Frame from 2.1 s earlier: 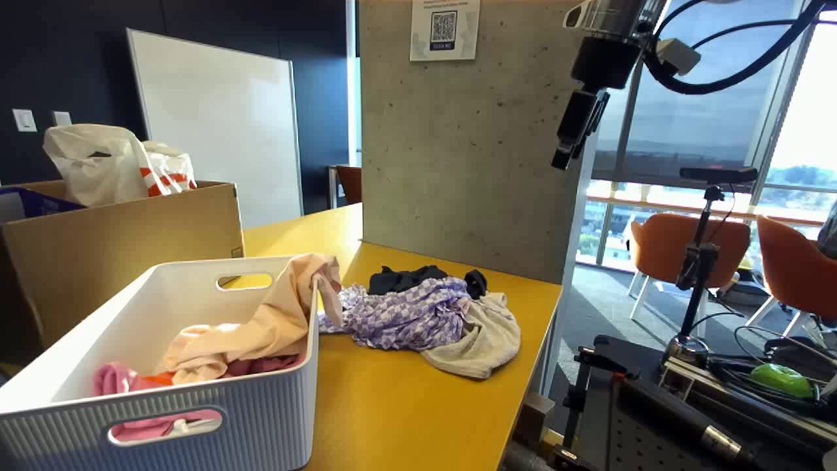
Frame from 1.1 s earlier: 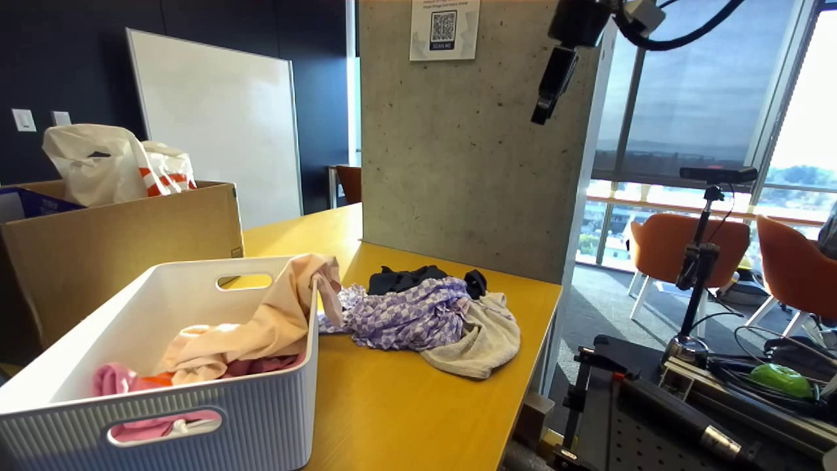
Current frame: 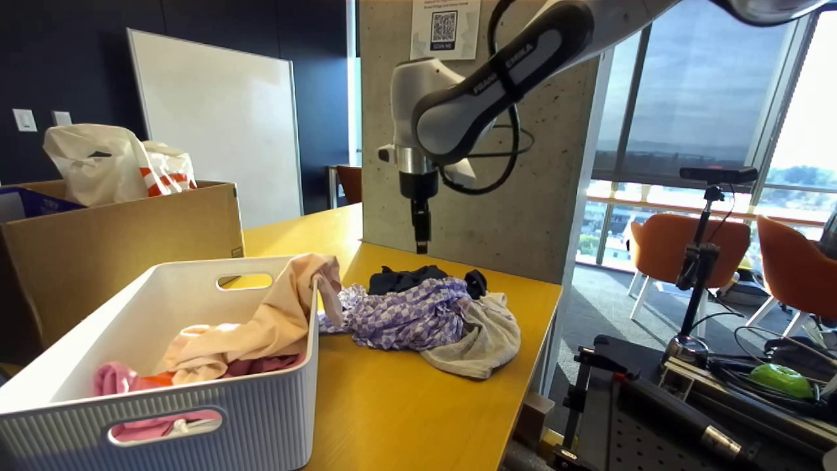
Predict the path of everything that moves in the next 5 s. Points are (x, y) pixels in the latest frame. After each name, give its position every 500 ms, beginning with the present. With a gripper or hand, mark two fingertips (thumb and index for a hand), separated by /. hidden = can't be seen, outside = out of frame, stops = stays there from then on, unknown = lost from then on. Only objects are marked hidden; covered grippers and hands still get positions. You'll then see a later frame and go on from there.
purple checkered garment: (399, 315) (399, 315) (399, 315) (399, 316) (398, 319) (403, 312) (406, 293) (384, 304) (361, 297) (341, 276) (322, 218)
beige towel: (476, 338) (476, 338) (476, 338) (476, 338) (476, 340) (475, 340) (473, 340) (469, 350) (465, 354) (460, 353) (455, 353)
human hand: outside (827, 220)/(818, 229) (829, 222)/(820, 230) outside outside (799, 191)/(783, 196) (822, 169)/(809, 176) (815, 169)/(800, 175) (814, 158)/(800, 169) (826, 139)/(813, 156) (812, 137)/(799, 149)
gripper: (420, 229)/(423, 251) (418, 239)/(420, 260) (433, 282)/(436, 306) (420, 293)/(423, 316) (409, 323)/(410, 331) (428, 293)/(428, 295) (418, 231)/(418, 233) (363, 212)/(363, 214) (345, 156)/(345, 157) (301, 156)/(301, 158) (257, 35)/(257, 37)

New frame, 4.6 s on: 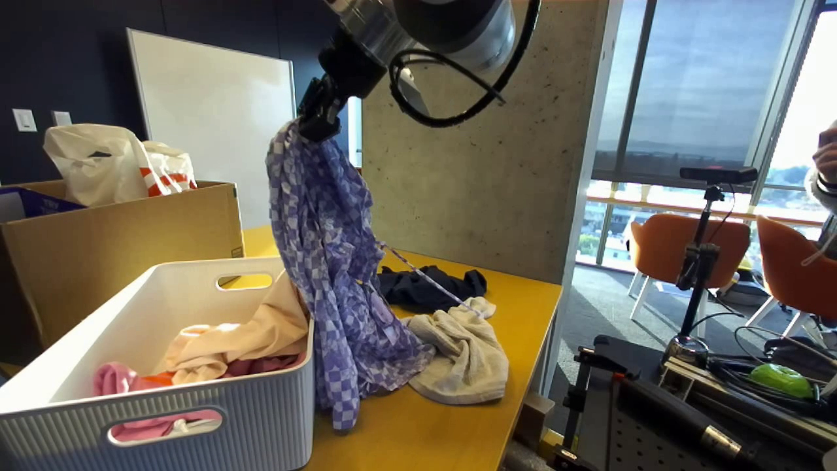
purple checkered garment: (337, 272) (318, 204) (299, 136) (327, 120) (250, 132) (206, 184) (235, 264) (231, 307) (227, 333) stops
human hand: (828, 135)/(816, 153) (808, 137)/(794, 149) (787, 140)/(773, 144) (801, 142)/(785, 147) (816, 154)/(799, 161) (824, 183)/(808, 191) outside outside outside outside outside
gripper: (290, 149)/(290, 151) outside outside outside outside (214, 27)/(213, 29) (228, 168)/(228, 170) (261, 269)/(261, 271) (264, 301)/(265, 313) (231, 241)/(225, 272) (272, 219)/(260, 250)

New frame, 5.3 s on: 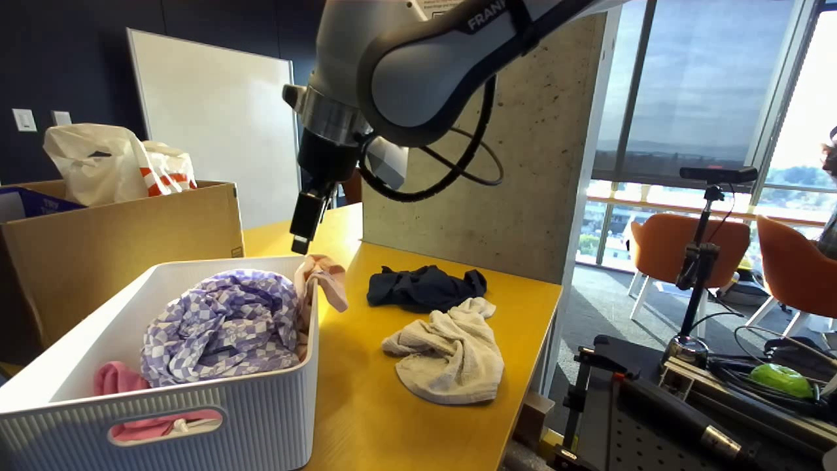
beige towel: (449, 352) (449, 352) (449, 352) (449, 352) (445, 352) (432, 353) (420, 335) (395, 233) (318, 197) (273, 235) (259, 280)
human hand: outside (813, 171)/(796, 181) (824, 209)/(809, 217) (828, 233)/(816, 241) (830, 232)/(820, 240) (828, 213)/(817, 219) (806, 176)/(790, 182) (802, 191)/(786, 196) (824, 225)/(812, 229) (832, 226)/(823, 232) (830, 207)/(823, 215)
gripper: (314, 221)/(300, 250) (411, 234)/(399, 259) (479, 246)/(475, 269) (455, 297)/(454, 320) (437, 327)/(435, 346) (419, 337)/(418, 344) (414, 307)/(413, 310) (391, 195)/(390, 198) (316, 142)/(314, 145) (268, 208)/(266, 212) (262, 208)/(257, 228)

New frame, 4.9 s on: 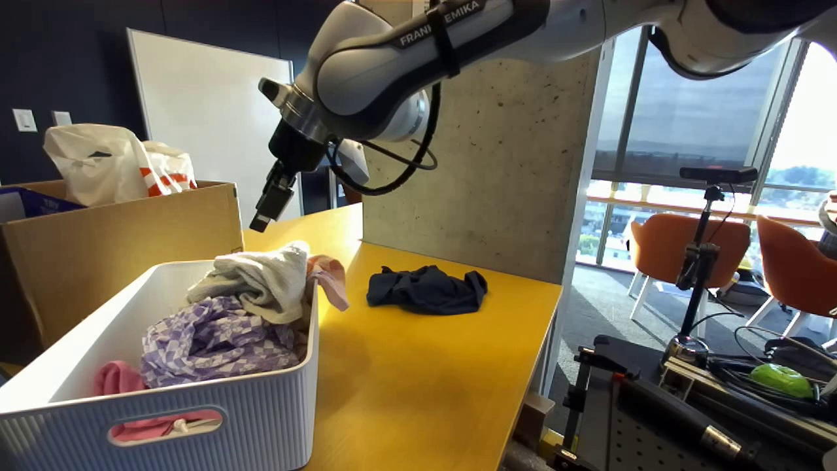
human hand: (833, 208)/(827, 216) (812, 199)/(798, 207) (803, 211)/(786, 218) (809, 226)/(793, 232) (810, 235)/(793, 242) (816, 245)/(800, 252) (823, 249)/(809, 255) (826, 241)/(812, 246) (831, 236)/(821, 241) (833, 216)/(826, 224) (829, 197)/(820, 203)
gripper: (263, 212)/(258, 229) (318, 197)/(313, 222) (410, 213)/(406, 232) (445, 248)/(439, 265) (443, 262)/(431, 279) (430, 269)/(416, 285) (412, 279)/(396, 297) (416, 288)/(400, 307) (413, 293)/(406, 302) (413, 300)/(413, 301) (428, 279)/(427, 280)

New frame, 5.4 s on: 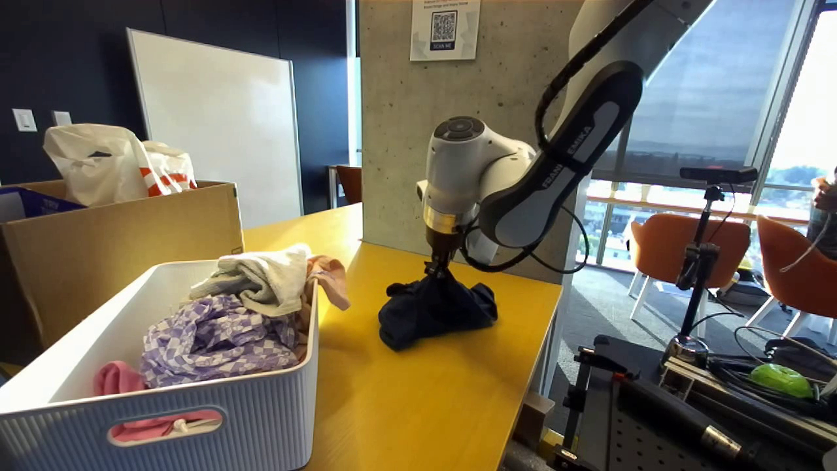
dark navy garment: (435, 309) (458, 278) (481, 250) (457, 282) (423, 329) (417, 344) stops
human hand: (827, 182)/(815, 187) (773, 199)/(763, 207) (760, 209)/(749, 220) (804, 200)/(791, 211) (821, 193)/(809, 204) (817, 192)/(802, 201) (804, 209)/(789, 218) (802, 225)/(787, 234) (808, 233)/(794, 242) (815, 230)/(800, 238) (815, 220)/(801, 228)
gripper: (439, 276)/(438, 277) (461, 234)/(460, 235) (499, 177)/(498, 178) (462, 197)/(461, 197) (418, 247)/(415, 256) (441, 257)/(442, 274) (477, 262)/(480, 274) (483, 278)/(484, 282) (485, 306)/(483, 309) (469, 325)/(467, 327) (472, 337)/(471, 338)

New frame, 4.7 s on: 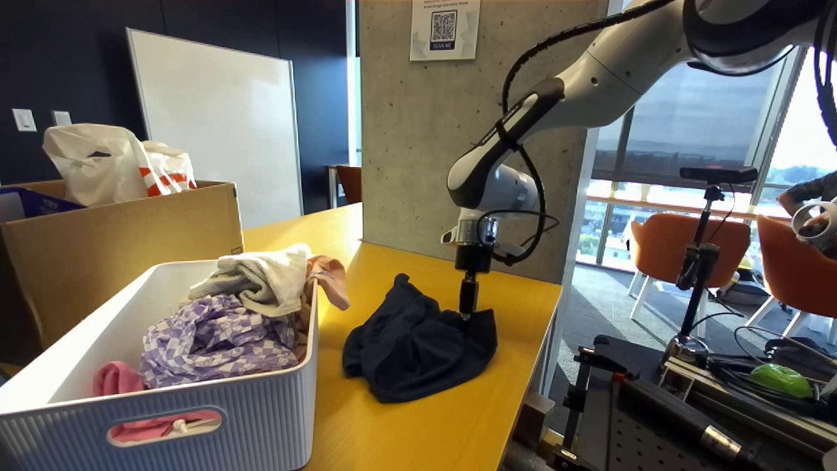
dark navy garment: (417, 344) (417, 348) (417, 348) (417, 348) (418, 348) (425, 343) (453, 325) (469, 308) (489, 280) (494, 263) (489, 259)
human hand: (817, 225)/(803, 233) (814, 215)/(799, 224) (813, 211)/(799, 220) (813, 207)/(798, 217) (811, 202)/(795, 211) (794, 187)/(778, 195) (765, 190)/(751, 198) (731, 191)/(721, 199) (721, 190)/(712, 198) (768, 194)/(757, 202) (820, 199)/(806, 208)
gripper: (467, 331)/(466, 333) (479, 336)/(478, 337) (491, 329)/(490, 329) (496, 333)/(496, 334) (498, 334)/(498, 334) (517, 306)/(517, 306) (533, 270)/(533, 270) (528, 249)/(528, 249) (543, 189)/(542, 189) (536, 166)/(536, 166) (455, 179)/(455, 179)

